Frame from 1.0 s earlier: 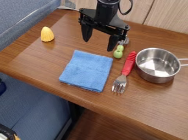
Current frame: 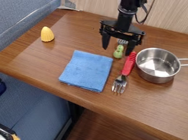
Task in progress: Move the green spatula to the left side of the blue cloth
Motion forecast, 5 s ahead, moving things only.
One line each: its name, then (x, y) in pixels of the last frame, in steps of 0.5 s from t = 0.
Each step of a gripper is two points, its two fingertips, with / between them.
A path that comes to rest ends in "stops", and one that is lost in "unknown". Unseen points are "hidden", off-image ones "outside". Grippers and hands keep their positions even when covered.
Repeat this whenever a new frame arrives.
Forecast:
green spatula: (121, 47) (121, 47) (120, 46) (119, 44) (118, 40) (103, 28) (77, 24) (55, 38) (53, 50) (54, 57) (56, 59)
red-handled fork: (125, 72) (118, 66) (115, 65) (114, 67) stops
black robot gripper: (105, 49)/(127, 56) (108, 51)/(128, 56) (109, 52)/(126, 56) (111, 51)/(122, 54) (110, 47)/(121, 50) (94, 36)/(106, 39) (68, 31)/(80, 35) (45, 46)/(57, 50) (44, 57)/(54, 62) (44, 62)/(55, 68) (40, 60)/(59, 70)

